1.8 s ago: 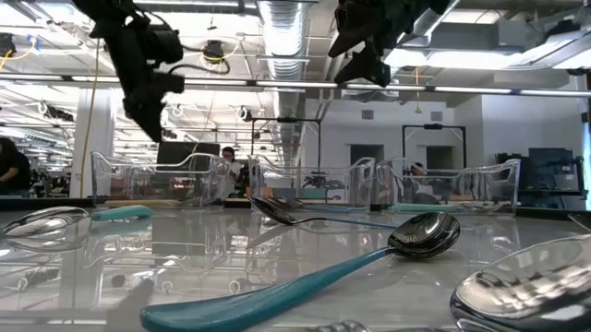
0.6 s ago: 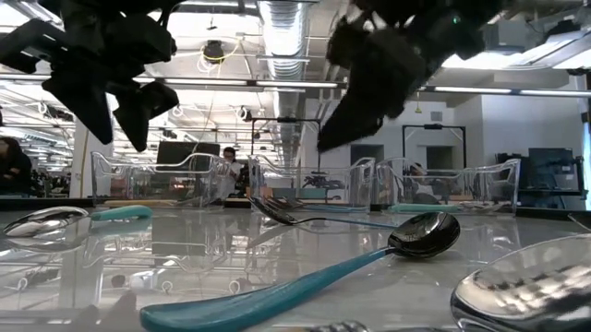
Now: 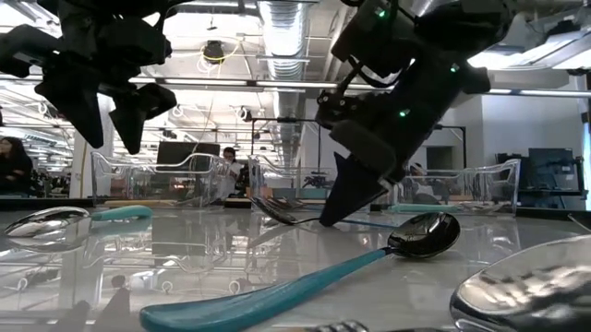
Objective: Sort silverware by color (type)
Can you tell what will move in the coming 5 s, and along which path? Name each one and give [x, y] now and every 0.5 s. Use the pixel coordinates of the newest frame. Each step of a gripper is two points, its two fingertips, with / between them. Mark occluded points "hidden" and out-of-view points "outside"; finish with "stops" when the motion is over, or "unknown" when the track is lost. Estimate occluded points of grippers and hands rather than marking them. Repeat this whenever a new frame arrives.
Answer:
blue-handled fork: [316, 218] [323, 102] [317, 144] [314, 170] [311, 189] [309, 204] stops
blue-handled fork: [584, 224] [584, 224] [584, 224] [584, 224] [584, 224] [584, 224] [584, 224] [584, 224] [580, 223] [504, 163] [382, 126]
robot's left gripper: [132, 154]/[99, 149] [139, 150]/[111, 145] [165, 132]/[153, 127] [159, 130]/[149, 124] [161, 129]/[147, 125] [188, 119]/[169, 119] [226, 86]/[206, 81] [235, 90]/[224, 80] [235, 94]/[230, 81] [218, 111]/[213, 99] [215, 114]/[209, 102]
robot's right gripper: [340, 245]/[343, 242] [312, 102]/[312, 102] [307, 144]/[307, 144] [308, 168]/[308, 168] [322, 142]/[327, 141] [407, 51]/[411, 70] outside outside outside [553, 191]/[553, 191] [349, 108]/[349, 108]

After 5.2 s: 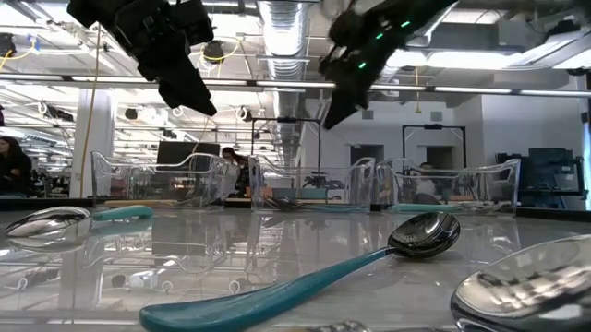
blue-handled fork: [334, 128] [330, 160] [327, 191] [325, 204] stops
mint-handled spoon: [77, 219] [77, 219] [77, 219] [77, 219] [77, 219] [115, 195] hidden hidden hidden hidden hidden
robot's left gripper: [213, 114]/[208, 102] [202, 119]/[197, 105] [172, 133]/[157, 120] [128, 188]/[81, 189] [114, 229]/[70, 231] [97, 205]/[91, 204] [199, 12]/[196, 9] outside outside outside outside
robot's right gripper: [324, 125]/[324, 125] [310, 170]/[311, 170] [330, 148]/[332, 149] [377, 63]/[377, 69] [436, 47]/[437, 55] [427, 74]/[430, 82] [341, 25]/[340, 35] outside outside outside outside

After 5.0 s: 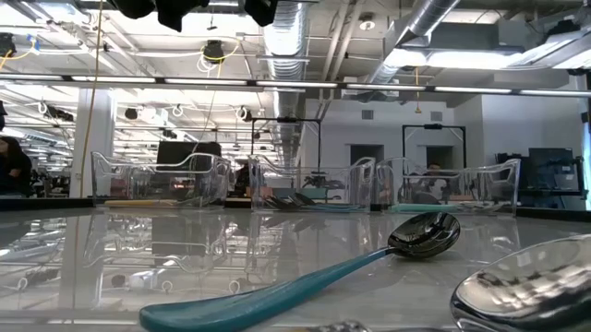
mint-handled spoon: hidden hidden [422, 116] [425, 136] [428, 156] [435, 183] [441, 205] stops
robot's left gripper: outside [246, 27]/outside [202, 18]/outside [205, 27]/[200, 6] [204, 23]/[198, 1] [204, 22]/[198, 0] [181, 29]/[170, 4] outside outside outside outside
robot's right gripper: outside [350, 9]/[350, 9] [423, 130]/[424, 130] [434, 159]/[438, 164] [424, 131]/[434, 152] [429, 89]/[442, 110] [387, 10]/[392, 38] outside/[368, 18] [371, 15]/[358, 62] [413, 32]/[374, 80] [396, 28]/[359, 81]

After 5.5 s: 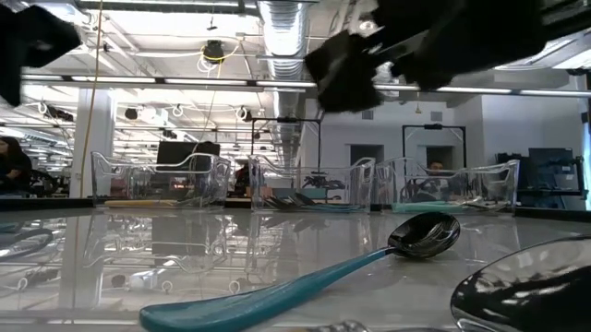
blue-handled spoon: [307, 279] [291, 276] [345, 224] [372, 184] [346, 171] [326, 169] [328, 202] stops
robot's left gripper: [15, 109]/outside [107, 64]/[88, 55] [115, 62]/[98, 54] [140, 55]/[132, 50] [151, 52]/[148, 48] [160, 57]/[161, 54] [157, 60]/[158, 55] [49, 89]/[28, 68] outside outside outside
robot's right gripper: [420, 74]/[329, 109] [382, 249]/[310, 228] [380, 268]/[378, 268] [309, 97]/[309, 97] [325, 120]/[325, 120] [316, 166]/[316, 166] [319, 161]/[323, 159] [381, 72]/[381, 89] [418, 33]/[412, 61] [413, 23]/[409, 58] [425, 7]/[420, 48]

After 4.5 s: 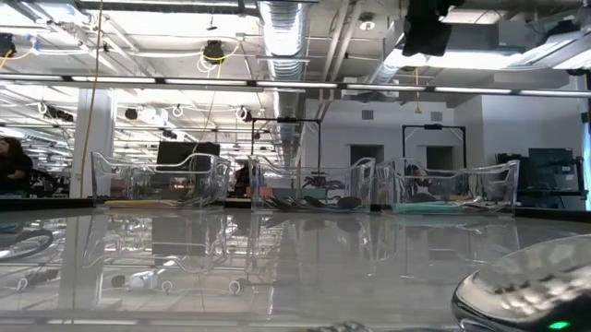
mint-handled utensil: hidden [11, 173] [151, 49] [231, 13] [276, 8] [322, 15] [410, 72] [423, 130] [420, 164] [429, 190] [438, 201]
robot's left gripper: outside outside [168, 43]/[168, 40] outside [267, 5]/[269, 1] outside [203, 5]/outside [212, 22]/outside [214, 21]/outside [214, 21]/outside [156, 15]/outside
robot's right gripper: [413, 23]/[409, 58] [425, 7]/[420, 48] outside/[400, 15] outside [257, 13]/[273, 36] [304, 11]/[308, 18] [400, 73]/[403, 78] [413, 128]/[413, 133] [402, 143]/[403, 160] [388, 79]/[379, 101] outside

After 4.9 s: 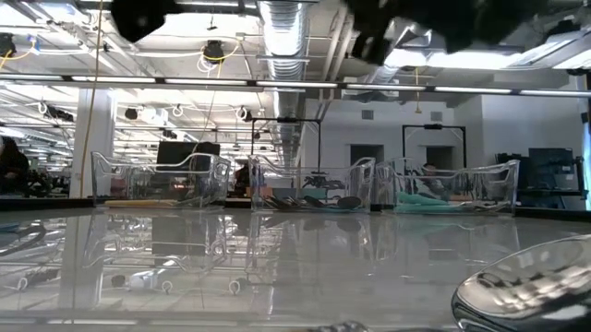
blue-handled spoon: [5, 227] [5, 227] [5, 227] hidden [275, 101] [299, 163] [299, 197] stops
wooden-handled spoon: [503, 295] [503, 295] [503, 295] [503, 295] [503, 295] [503, 295] [503, 295] [503, 295] [503, 295] [503, 295] [491, 296]
robot's left gripper: [193, 11]/outside outside outside [6, 139]/[6, 139] [296, 87]/[296, 87] [305, 165]/[305, 165] [300, 167]/[300, 169] [273, 85]/[272, 82] outside outside outside
robot's right gripper: outside outside outside outside outside outside outside outside outside [503, 51]/[335, 152] outside/[337, 270]

